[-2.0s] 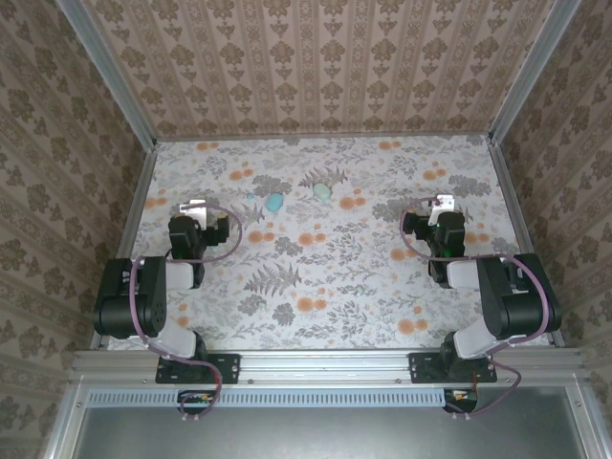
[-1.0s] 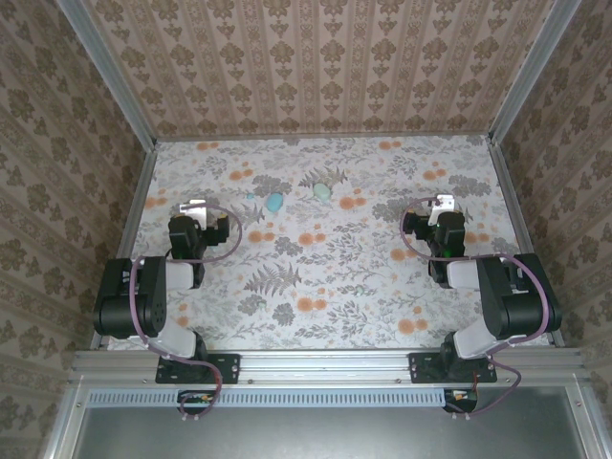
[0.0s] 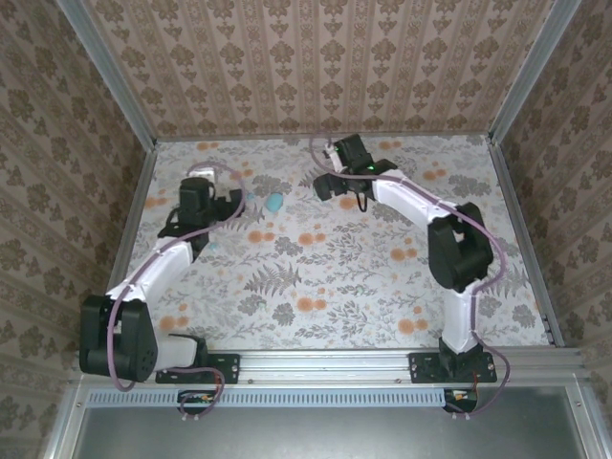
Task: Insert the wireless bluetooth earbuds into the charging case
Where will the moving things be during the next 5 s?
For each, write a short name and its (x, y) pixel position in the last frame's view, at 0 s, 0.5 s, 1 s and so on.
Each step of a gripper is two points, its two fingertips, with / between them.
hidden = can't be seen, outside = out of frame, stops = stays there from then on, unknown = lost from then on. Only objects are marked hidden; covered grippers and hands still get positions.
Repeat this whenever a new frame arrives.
mint green charging case: hidden hidden hidden hidden (315, 209) (315, 219) (323, 228) (327, 232) (328, 235) (328, 234) (326, 227)
robot's left gripper: (202, 198)/(235, 194) (243, 218)/(273, 215) (254, 215)/(283, 213) (245, 204)/(267, 198) (249, 207)/(266, 201) (284, 204)/(300, 231) (315, 217)/(317, 250) (322, 218)/(322, 247) (323, 218)/(324, 241) (325, 226)/(325, 238) (321, 225)/(322, 235)
robot's right gripper: (324, 186)/(353, 173) (312, 203)/(338, 188) (313, 198)/(331, 188) (315, 198)/(323, 194) (315, 219)/(322, 217) (317, 221)/(323, 219) (324, 233)/(328, 231) (325, 235)/(329, 234) (325, 237)/(330, 235) (325, 236)/(330, 234) (335, 212)/(347, 208)

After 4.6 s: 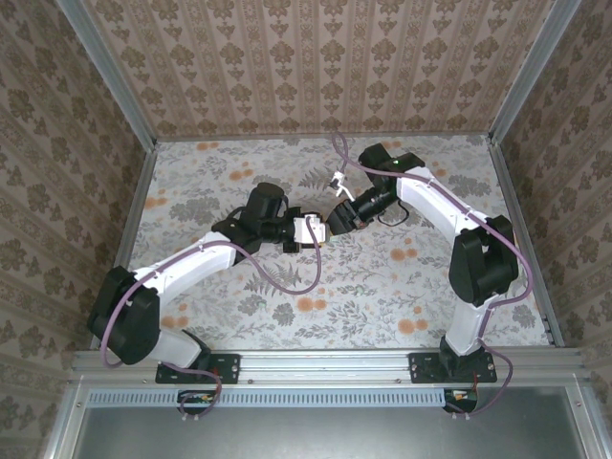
mint green charging case: (328, 233) (325, 226) (321, 211) (317, 200) (313, 198) (315, 206) (318, 241) (320, 248) stops
robot's left gripper: (325, 226)/(325, 238) (317, 224)/(319, 233) (309, 208)/(312, 212) (315, 211)/(317, 215) (309, 203)/(315, 215) (264, 194)/(289, 203) (264, 211)/(290, 218) (272, 231)/(289, 234) (296, 248)/(301, 249) (320, 256)/(325, 258) (298, 226)/(305, 226)
robot's right gripper: (324, 235)/(331, 233) (342, 205)/(354, 201) (338, 206)/(349, 199) (320, 205)/(326, 198) (317, 196)/(319, 195) (321, 203)/(325, 206) (316, 241)/(321, 244) (328, 239)/(340, 245) (336, 251)/(342, 253) (327, 232)/(332, 234) (342, 237)/(348, 240)

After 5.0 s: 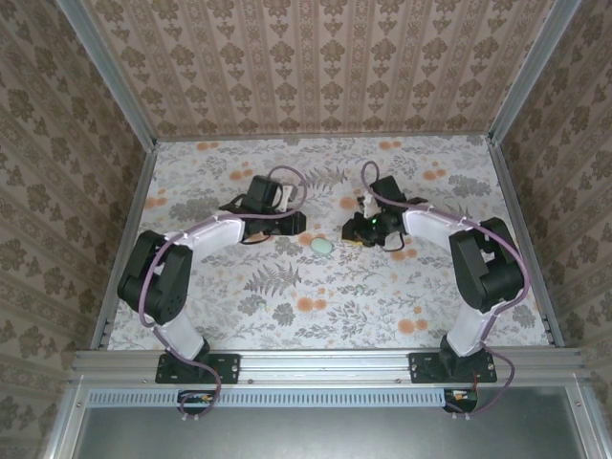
robot's left gripper: (297, 225)/(305, 226) (306, 238)/(312, 238) (301, 237)/(308, 237) (271, 224)/(284, 226) (266, 229)/(284, 236) (263, 229)/(281, 237) (264, 229)/(282, 237) (268, 225)/(284, 239) (304, 230)/(310, 256) (325, 240)/(327, 263) (326, 239)/(329, 262)
robot's right gripper: (342, 238)/(348, 241) (328, 262)/(334, 263) (331, 255)/(341, 254) (334, 253)/(341, 231) (330, 259)/(330, 237) (329, 261)/(328, 240) (329, 266)/(326, 246) (329, 259)/(327, 248) (332, 252)/(331, 239) (335, 257)/(334, 243) (334, 260)/(333, 245)

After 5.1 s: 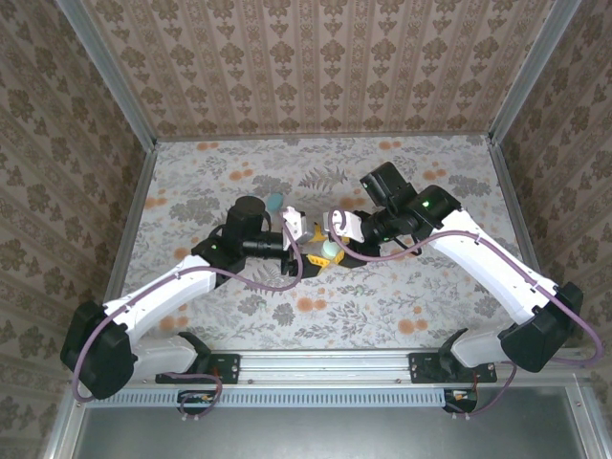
mint green charging case: (331, 249) (331, 249) (331, 247) (326, 238) (320, 228) (317, 224) (316, 222) (314, 221) (314, 218) (295, 209) (273, 199)
robot's left gripper: (327, 239)/(329, 263) (328, 240)/(330, 262) (329, 245)/(330, 258) (318, 238)/(320, 247) (311, 229)/(314, 236) (310, 226)/(313, 234) (308, 224)/(311, 231) (308, 227)/(311, 234) (309, 227)/(311, 234) (303, 221)/(306, 227) (268, 210)/(273, 215)
robot's right gripper: (334, 260)/(333, 246) (335, 260)/(333, 246) (334, 259)/(333, 245) (329, 261)/(331, 235) (328, 237)/(336, 223) (322, 235)/(332, 223) (318, 231)/(329, 219) (317, 219)/(327, 208) (321, 216)/(332, 205) (320, 219)/(330, 214) (319, 218)/(330, 216)

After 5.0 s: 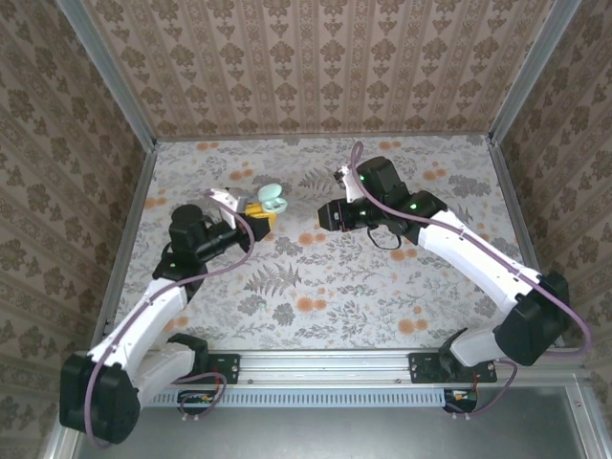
mint green charging case: (273, 199) (246, 209) (231, 216) (222, 219) (218, 219) (217, 220) (220, 220) stops
robot's left gripper: (269, 210)/(274, 214) (241, 221)/(247, 225) (223, 228)/(231, 232) (218, 231)/(226, 234) (215, 230)/(224, 234) (214, 233)/(223, 236) (218, 231)/(226, 235) (223, 229)/(231, 233) (222, 232)/(230, 236) stops
robot's right gripper: (319, 218)/(330, 216) (294, 267)/(304, 265) (263, 300)/(272, 295) (262, 311)/(271, 303) (258, 311)/(268, 301) (257, 311)/(267, 302) (281, 297)/(287, 293) (285, 285)/(293, 281) (266, 302)/(275, 295) (264, 310)/(273, 302) (264, 310)/(273, 302)

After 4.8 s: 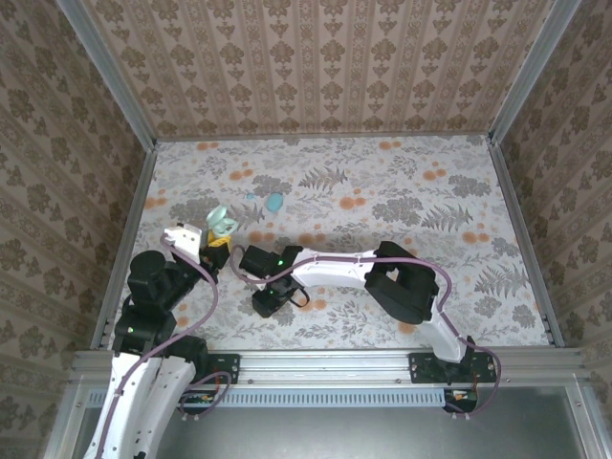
mint green charging case: (223, 222) (223, 222) (228, 223) (273, 227) (311, 220) (319, 216) (319, 216) (318, 217) (318, 218) hidden hidden
robot's left gripper: (219, 233)/(227, 237) (219, 234)/(227, 237) (224, 234)/(232, 238) (259, 233)/(265, 239) (308, 229)/(312, 235) (312, 224)/(317, 231) stops
robot's right gripper: (264, 311)/(273, 302) (267, 307)/(273, 301) (290, 287)/(296, 284) (311, 243)/(318, 242) (327, 236)/(334, 235) (324, 229)/(330, 229) (319, 225)/(326, 225) (316, 226)/(323, 225) (314, 226)/(322, 225) (312, 223)/(320, 223) (310, 223)/(321, 222)

